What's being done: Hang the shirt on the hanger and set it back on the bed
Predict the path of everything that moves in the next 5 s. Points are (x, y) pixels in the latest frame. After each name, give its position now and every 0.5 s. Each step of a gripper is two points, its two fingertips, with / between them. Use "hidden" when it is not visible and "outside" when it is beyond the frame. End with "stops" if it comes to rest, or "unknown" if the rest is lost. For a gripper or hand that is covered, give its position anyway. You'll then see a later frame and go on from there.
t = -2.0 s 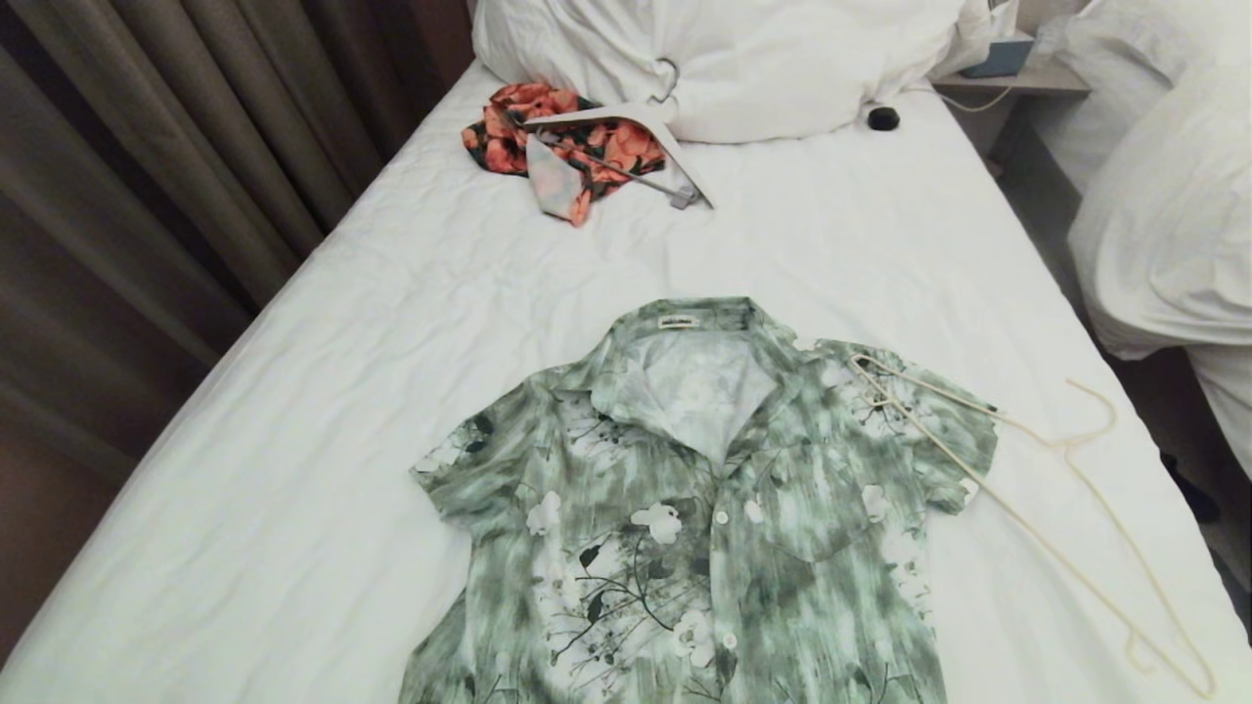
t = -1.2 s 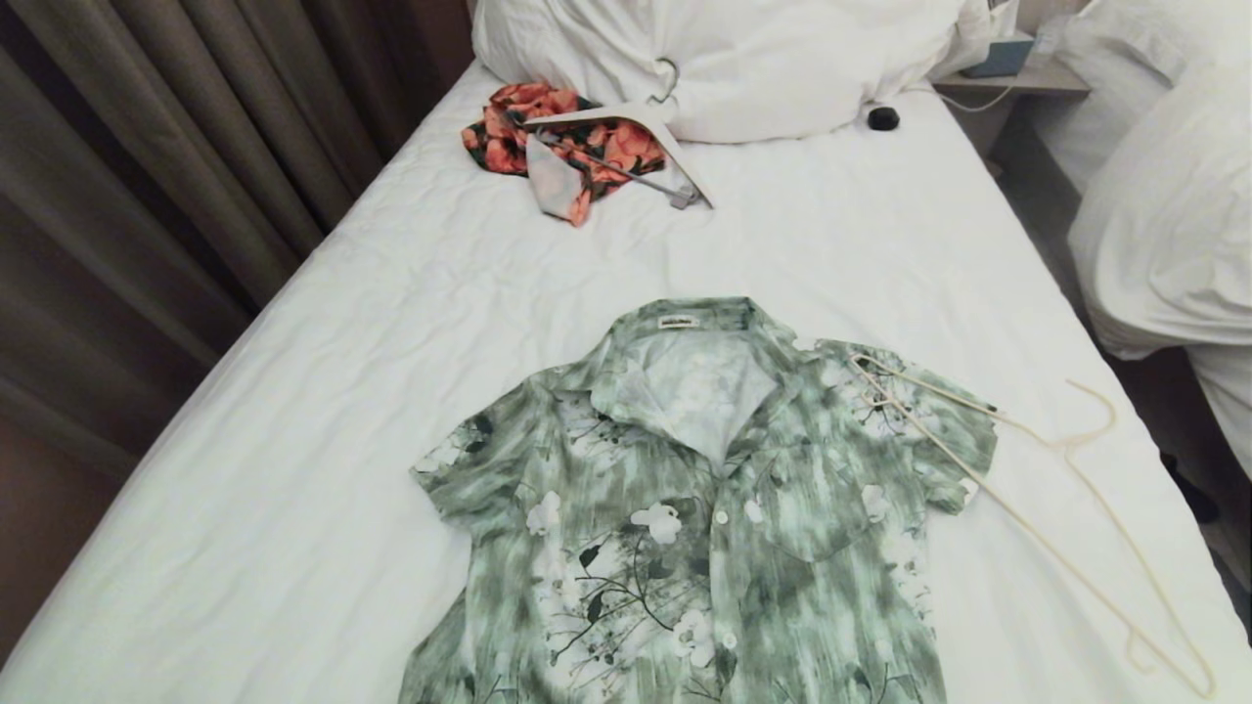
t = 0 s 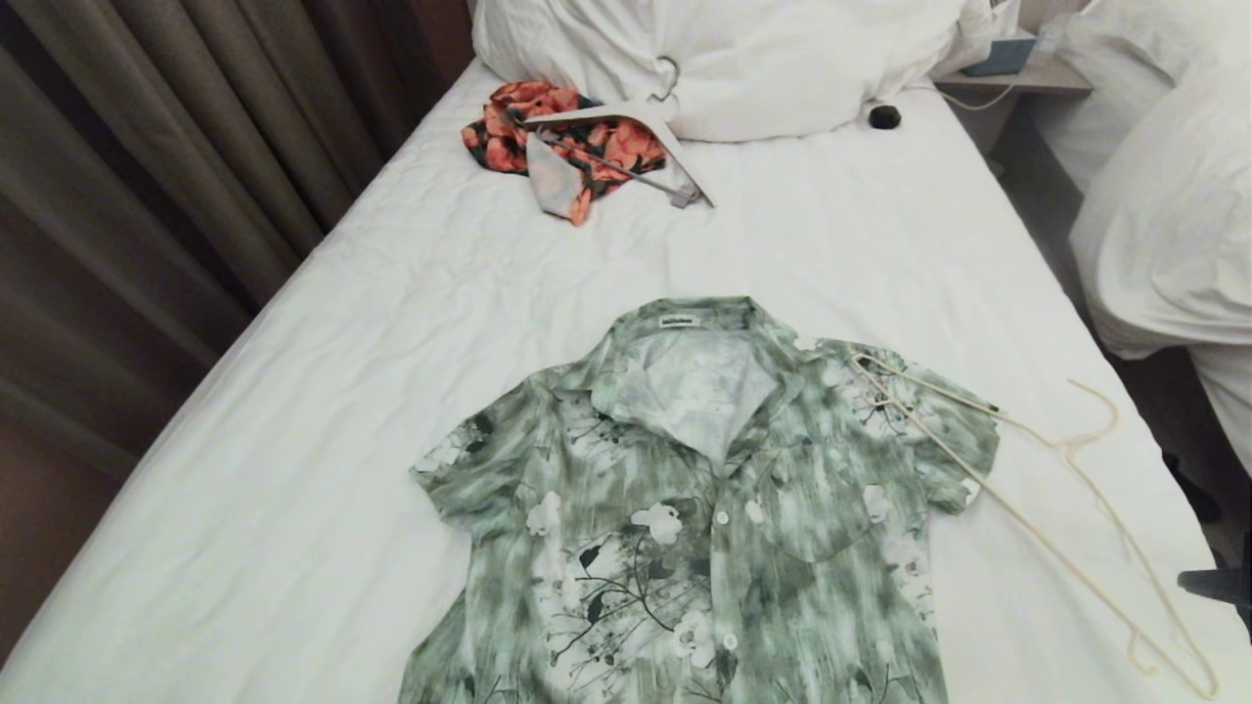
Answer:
cream wire hanger: (1049, 505) (1049, 505) (1049, 505) (1049, 505) (1048, 505) (1046, 504) (1039, 502) (1042, 493) (1052, 455) (1053, 409) (1044, 378)
robot's right gripper: (1191, 586)/(1193, 587) (1210, 592)/(1211, 593) (1205, 591)/(1206, 591) (1174, 553)/(1196, 582) (1136, 517)/(1141, 559) (1105, 502)/(1092, 540) (1084, 515)/(1075, 540) (1081, 520)/(1081, 522) (1103, 486)/(1102, 486) (1110, 431)/(1109, 429) (1107, 430)/(1106, 427)

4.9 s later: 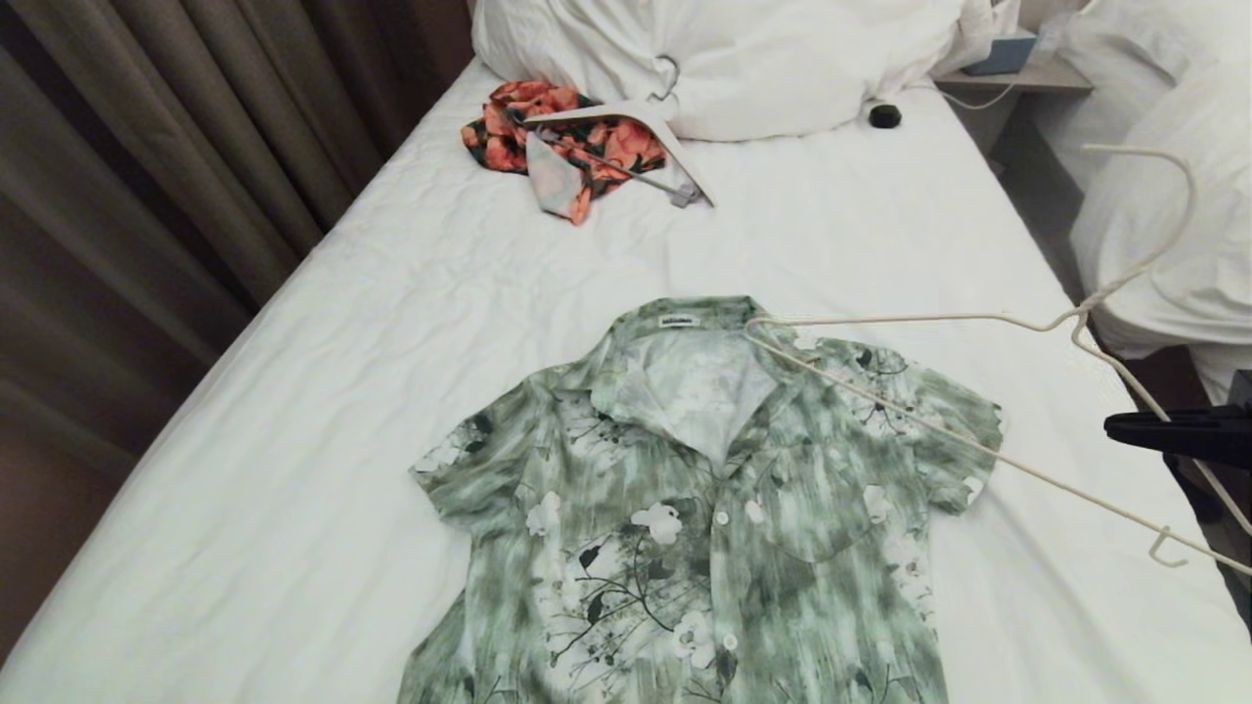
cream wire hanger: (1045, 387) (1046, 354) (1064, 326) (1015, 328) (1011, 320) (1011, 321) (1010, 322) (1010, 324) (943, 353) (879, 364) (863, 366)
robot's left gripper: outside outside (208, 690)/(210, 691) (422, 514)/(423, 514) (583, 443)/(584, 443) (608, 424)/(637, 424) (607, 406)/(659, 404) (616, 396)/(650, 394) (632, 370)/(634, 369) (643, 326)/(646, 326) (714, 295)/(718, 295)
robot's right gripper: (1107, 432)/(1106, 429) (1124, 397)/(1123, 393) (1157, 373)/(1155, 370) (1088, 369)/(1086, 366) (1075, 346)/(1074, 343) (1079, 347)/(1078, 345) (1077, 349)/(1075, 347) (1071, 353)/(1069, 350) (1012, 374)/(1010, 372) (949, 377)/(947, 374) (907, 387)/(905, 384)

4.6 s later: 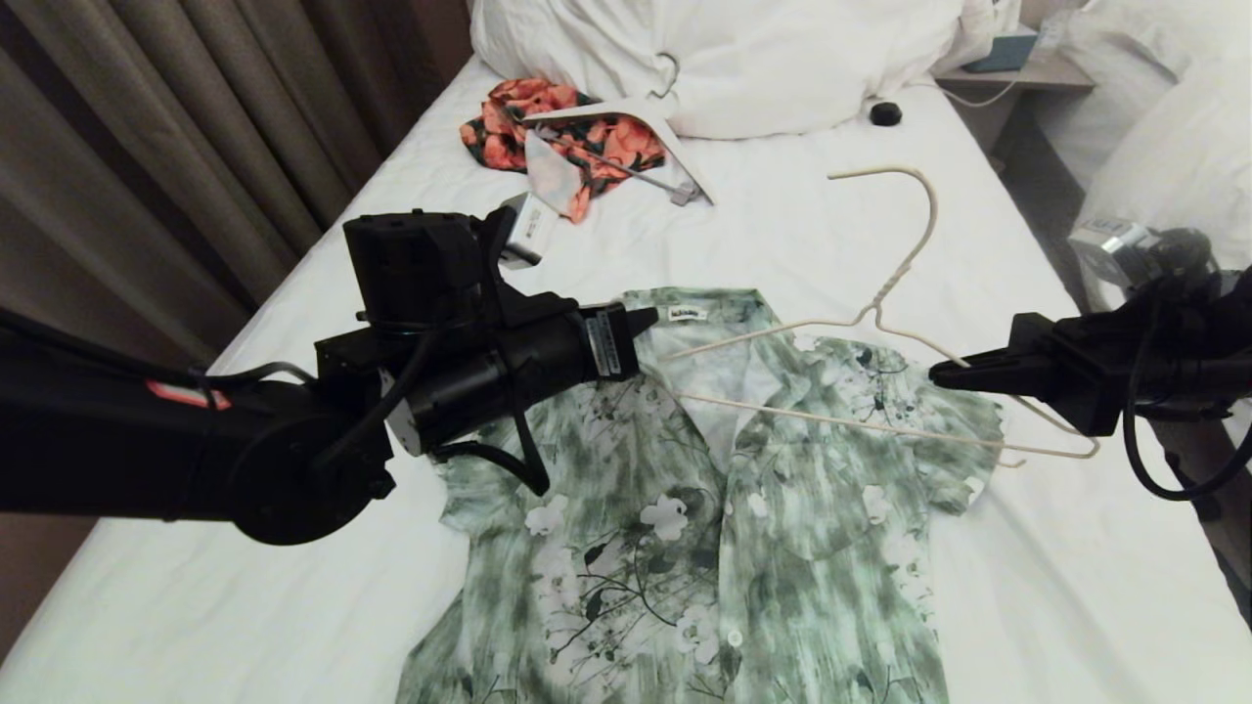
green floral shirt: (696, 512) (710, 517) (723, 521) (734, 524) (737, 525) (741, 526) (732, 528) (718, 532) (700, 542) (692, 545) (689, 543)
cream wire hanger: (867, 366) (862, 366) (858, 367) (855, 368) (855, 370) (860, 369) (839, 377) (803, 391) (774, 399) (764, 400) (761, 396)
robot's left gripper: (651, 318)/(654, 318) (746, 293)/(750, 293) (881, 355)/(886, 356) (958, 394)/(963, 396) (911, 410)/(991, 446) (834, 474)/(947, 548) (750, 506)/(780, 531) (592, 467)/(593, 468) (422, 489)/(423, 490) (383, 456)/(418, 509) (537, 369)/(618, 446)
robot's right gripper: (934, 381)/(932, 379) (908, 385)/(906, 382) (927, 374)/(925, 371) (937, 378)/(935, 375) (932, 388)/(929, 386) (945, 378)/(943, 375) (951, 372)/(949, 370) (909, 393)/(906, 390) (859, 414)/(856, 410) stops

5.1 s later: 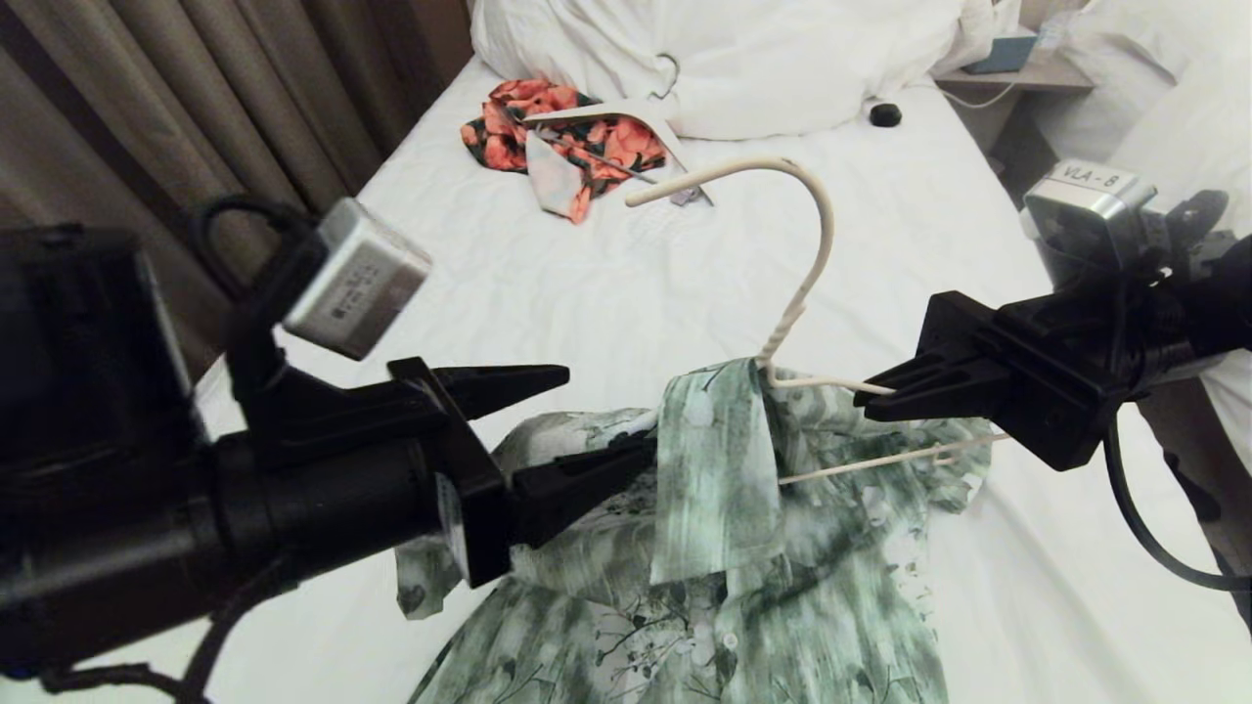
green floral shirt: (689, 542) (690, 544) (692, 547) (691, 546) (690, 538) (687, 524) (676, 513) (655, 493) (638, 477) stops
cream wire hanger: (761, 395) (758, 403) (754, 411) (750, 411) (723, 395) (679, 348) (667, 296) (624, 224) (603, 168) (610, 166) (621, 186)
robot's left gripper: (564, 378)/(650, 456) (614, 391)/(711, 476) (658, 430)/(698, 468) (672, 446)/(682, 455) (670, 437)/(675, 443) (654, 413)/(659, 417) (650, 363)/(656, 367) (619, 308)/(625, 310) (605, 249)/(611, 251) (619, 257)/(626, 259) (633, 276)/(640, 278)
robot's right gripper: (858, 411)/(854, 407) (858, 410)/(854, 406) (857, 409)/(854, 405) (862, 392)/(858, 388) (865, 386)/(840, 355) (917, 374)/(863, 326) (951, 258)/(943, 273) (891, 322)/(891, 323) (800, 391)/(801, 391) (815, 437)/(817, 437) (808, 442)/(835, 436)

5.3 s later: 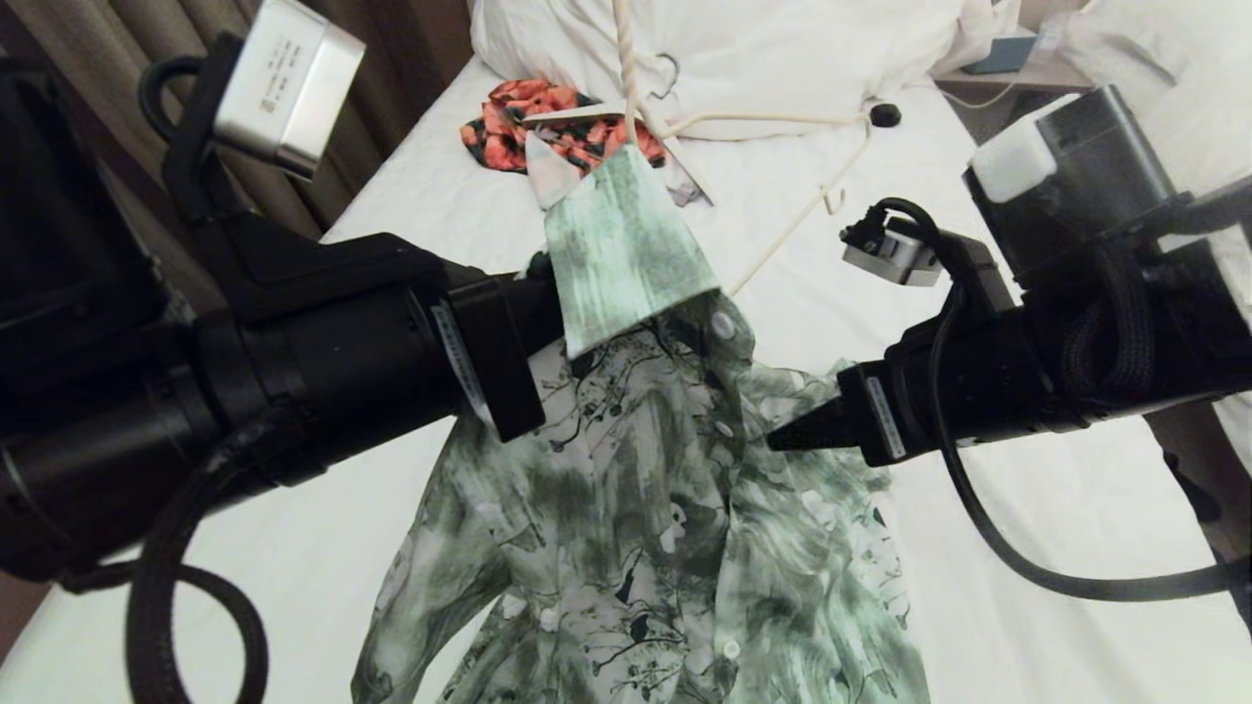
green floral shirt: (646, 489) (644, 480) (638, 475) (630, 468) (637, 458) (645, 448) (653, 438) (628, 427) (578, 408) (527, 400) (514, 405)
cream wire hanger: (628, 199) (617, 170) (603, 158) (592, 144) (606, 161) (622, 181) (638, 201) (620, 182) (584, 137) (555, 87) (573, 100)
robot's left gripper: (633, 277)/(639, 278) (623, 256)/(630, 257) (613, 245)/(619, 246) (602, 232)/(608, 233) (573, 201)/(579, 200) (580, 206)/(585, 206) (622, 245)/(628, 245) (606, 215)/(612, 214) (565, 153)/(570, 150) (534, 95)/(538, 90) (535, 111)/(539, 106)
robot's right gripper: (773, 447)/(833, 431) (690, 447)/(773, 422) (668, 447)/(761, 419) (672, 424)/(726, 410) (746, 372)/(749, 372) (802, 321)/(805, 321) (843, 279)/(845, 280) (847, 265)/(850, 265) (824, 283)/(826, 284) (803, 288)/(804, 289) (817, 262)/(819, 263)

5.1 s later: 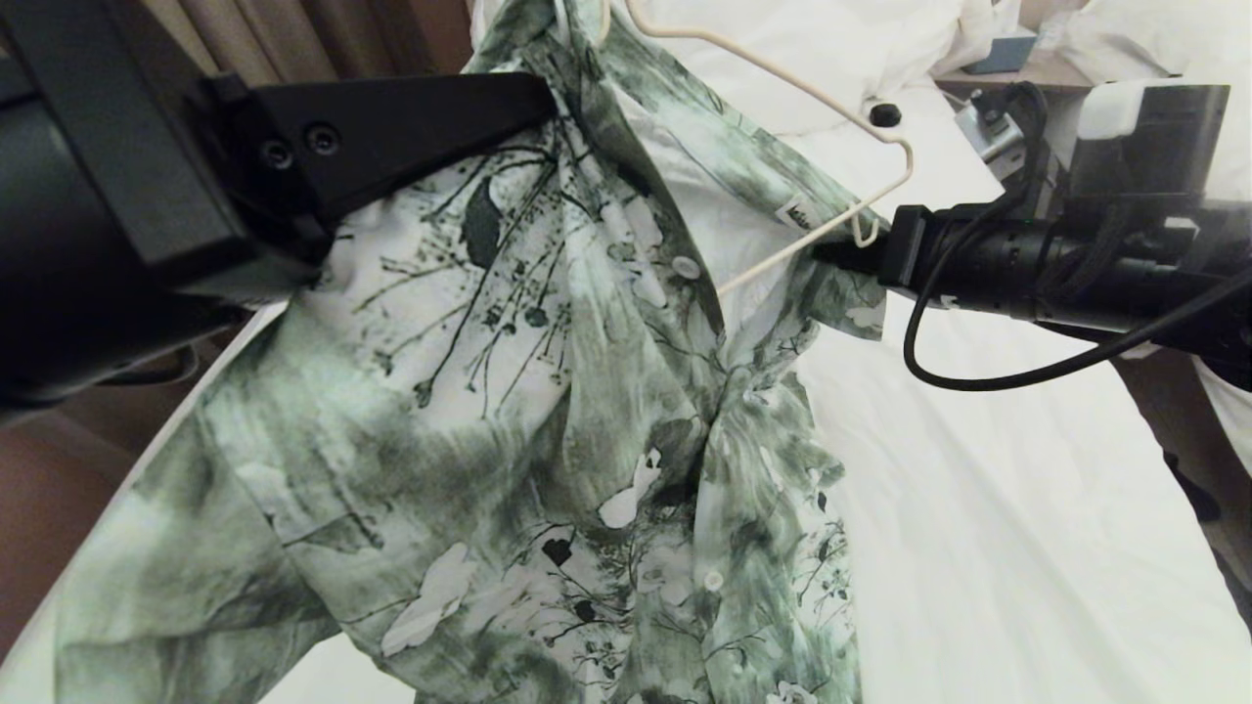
green floral shirt: (513, 407) (543, 440) (573, 449) (559, 428) (557, 426) (570, 436) (572, 454) (568, 441) (577, 450) (575, 458) (567, 442)
cream wire hanger: (581, 108) (650, 204) (664, 243) (633, 211) (619, 212) (612, 232) (603, 263) (584, 241) (595, 254) (586, 284) (569, 246)
robot's left gripper: (540, 117)/(544, 111) (614, 220)/(619, 218) (627, 248)/(633, 247) (579, 202)/(584, 202) (567, 209)/(572, 209) (557, 232)/(563, 233) (539, 263)/(544, 265) (519, 239)/(525, 241) (530, 263)/(535, 266) (522, 295)/(528, 299) (490, 257)/(496, 261)
robot's right gripper: (829, 256)/(830, 256) (847, 234)/(849, 235) (863, 237)/(865, 238) (868, 237)/(870, 238) (875, 239)/(877, 240) (880, 247)/(882, 248) (882, 264)/(884, 265) (874, 267)/(876, 268) (871, 257)/(873, 258) (860, 261)/(862, 262) (860, 253)/(862, 253)

